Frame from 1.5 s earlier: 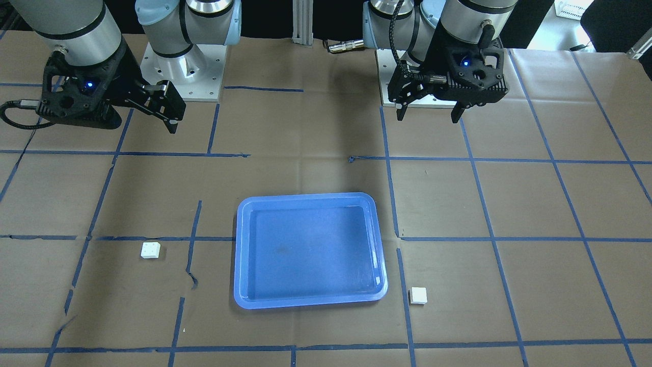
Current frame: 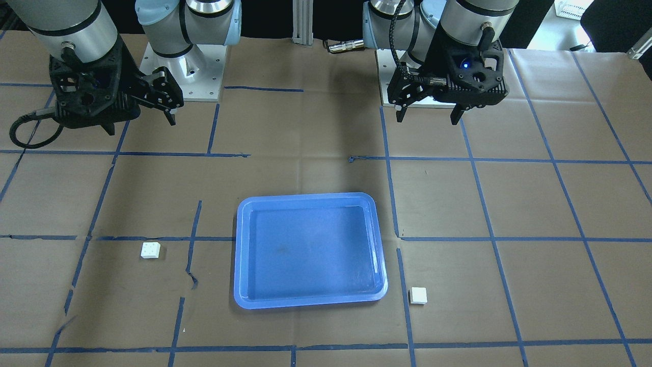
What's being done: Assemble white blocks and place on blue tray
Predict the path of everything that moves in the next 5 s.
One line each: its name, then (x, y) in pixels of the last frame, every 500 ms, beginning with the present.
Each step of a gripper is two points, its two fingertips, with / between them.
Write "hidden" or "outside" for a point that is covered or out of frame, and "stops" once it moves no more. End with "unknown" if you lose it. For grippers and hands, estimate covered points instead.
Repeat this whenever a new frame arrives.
robot's left gripper: (450, 122)/(400, 120) (451, 146)/(402, 145) (456, 212)/(411, 214) (448, 274)/(406, 277) (436, 304)/(398, 305) (436, 302)/(398, 302) (430, 301)/(407, 301) (426, 299)/(411, 298) (385, 276)/(372, 267) (330, 255)/(323, 243) (317, 251)/(313, 238)
robot's right gripper: (172, 123)/(116, 132) (160, 134)/(107, 162) (145, 156)/(110, 198) (113, 193)/(96, 243) (107, 214)/(96, 264) (119, 225)/(108, 271) (134, 237)/(121, 278) (151, 231)/(143, 268) (155, 231)/(148, 267) (158, 230)/(153, 262) (155, 234)/(149, 260)

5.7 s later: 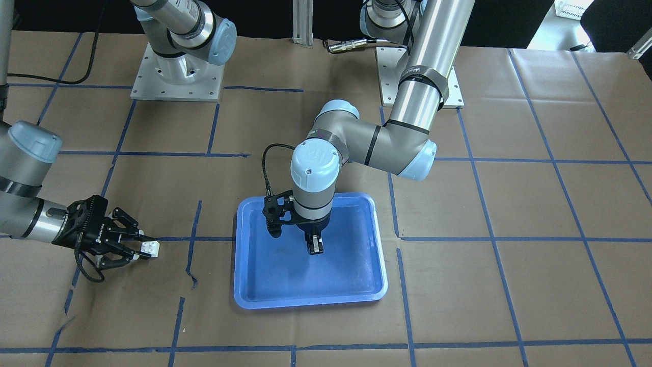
small white block: (151, 250) (134, 254) (138, 252) (152, 248) (166, 244) (205, 241) (257, 240) (281, 244) (298, 245) (301, 242) (302, 239)
robot's left gripper: (311, 249)/(309, 236) (311, 248)/(309, 235) (312, 249)/(310, 233) (314, 248)/(309, 216) (332, 195)/(322, 162) (392, 154)/(356, 127) (439, 149)/(389, 139) (472, 132)/(420, 128) (475, 126)/(423, 122) (476, 124)/(423, 120) (478, 121)/(425, 117)
robot's right gripper: (153, 242)/(150, 256) (136, 249)/(132, 264) (138, 242)/(134, 257) (145, 240)/(142, 255) (162, 237)/(159, 252) (206, 234)/(204, 249) (259, 232)/(258, 246) (295, 238)/(294, 251) (301, 238)/(301, 251) (303, 235)/(303, 248) (307, 232)/(306, 245)

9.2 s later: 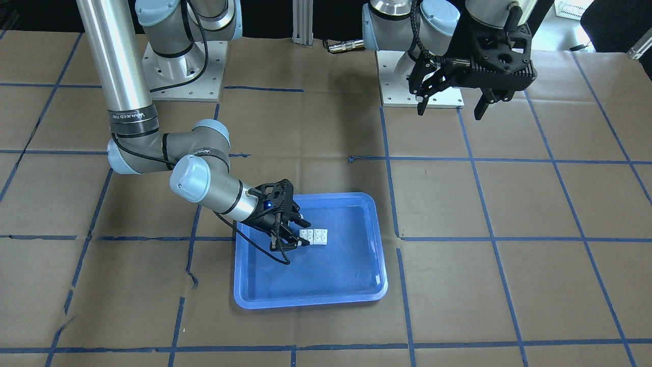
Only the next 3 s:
robot's right gripper: (308, 227)/(307, 243) (308, 226)/(307, 244) (297, 225)/(290, 259) (265, 215)/(245, 252) (206, 196)/(164, 222) (162, 157)/(107, 162) (177, 139)/(120, 140)

